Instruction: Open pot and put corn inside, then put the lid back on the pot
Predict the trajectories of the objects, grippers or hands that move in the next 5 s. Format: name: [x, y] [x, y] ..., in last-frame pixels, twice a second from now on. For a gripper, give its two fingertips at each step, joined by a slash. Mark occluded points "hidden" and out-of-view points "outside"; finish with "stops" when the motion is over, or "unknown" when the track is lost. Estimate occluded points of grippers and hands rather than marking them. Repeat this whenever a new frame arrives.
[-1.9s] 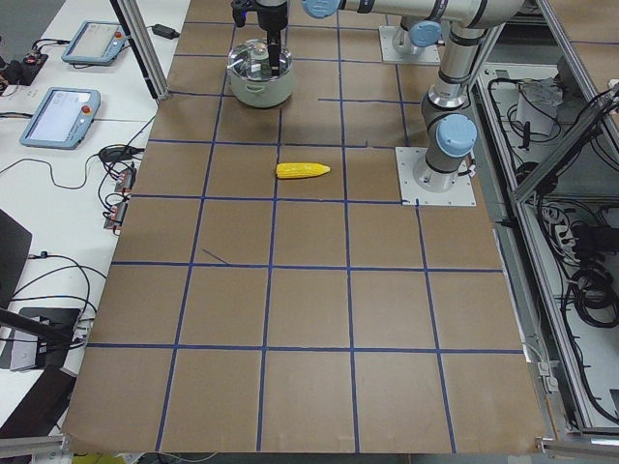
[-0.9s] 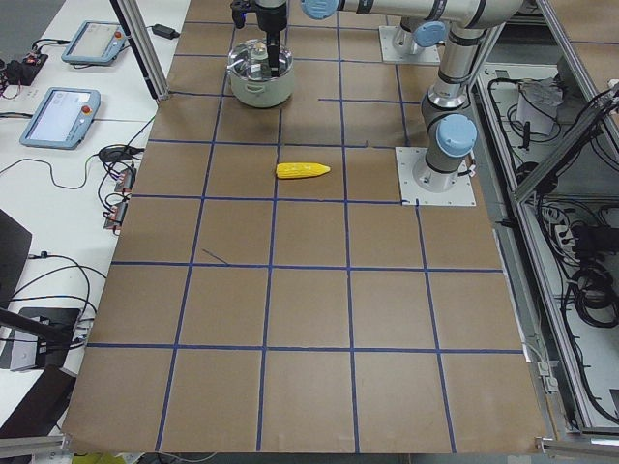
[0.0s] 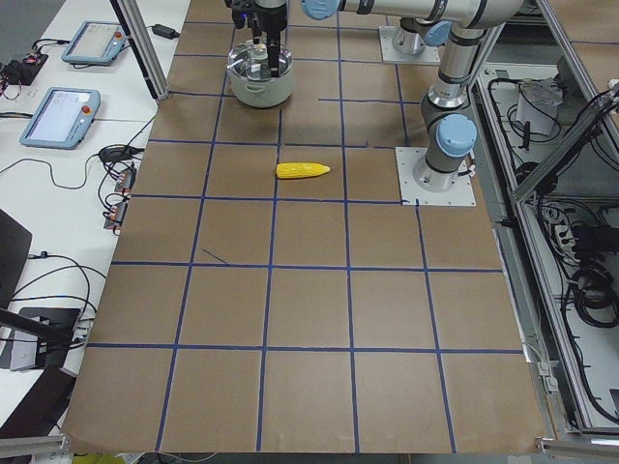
robot's left gripper: [276, 78]/[276, 59] [279, 81]/[279, 62] [280, 84]/[280, 64] [281, 87]/[281, 67] [280, 86]/[280, 67] [280, 86]/[280, 67] [280, 87]/[280, 68] [285, 107]/[286, 86] [291, 147]/[291, 127] [293, 173]/[292, 153] [291, 181]/[290, 163]
robot's right gripper: [257, 45]/[252, 30] [259, 53]/[253, 38] [256, 51]/[255, 36] [260, 57]/[261, 43] [261, 59]/[263, 45] [262, 58]/[262, 49] [258, 54]/[259, 46] [253, 9]/[253, 1] outside outside outside

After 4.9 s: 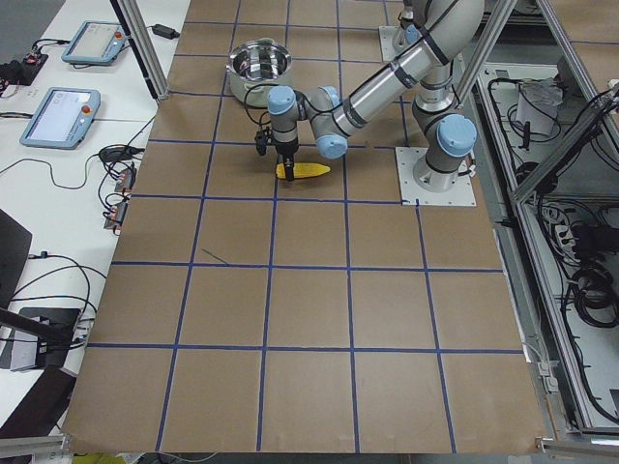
yellow corn cob: [302, 170] [291, 142] [280, 114] [268, 86] [256, 64] [255, 58] [259, 60] [259, 65] [259, 70] [258, 75] [258, 75]
robot's left gripper: [291, 180]/[290, 162] [290, 177]/[290, 168] [279, 146]/[278, 140] [257, 93]/[257, 87] [242, 65]/[243, 60] [241, 60]/[242, 55] [248, 64]/[249, 60] [249, 69]/[252, 59] [246, 67]/[251, 51] [244, 67]/[248, 50] [263, 81]/[265, 62]
robot's right gripper: outside outside outside outside outside outside outside outside outside outside [252, 27]/[252, 18]

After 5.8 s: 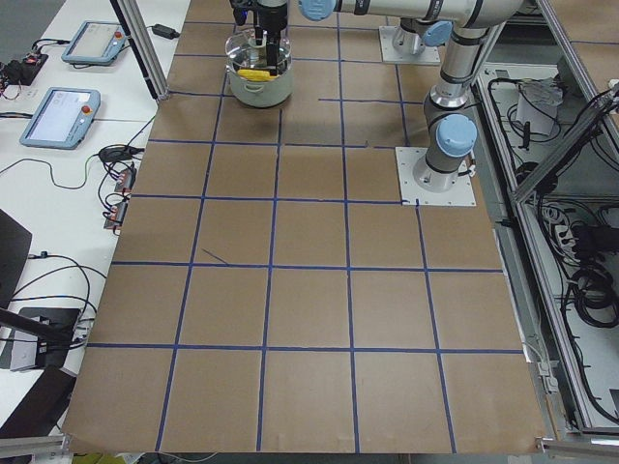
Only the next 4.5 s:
robot's right gripper: [260, 46]/[260, 38] [261, 52]/[261, 43] [262, 56]/[262, 47] [261, 57]/[261, 48] [260, 58]/[260, 49] [260, 58]/[260, 49] [260, 58]/[260, 43] [254, 45]/[254, 29] outside outside

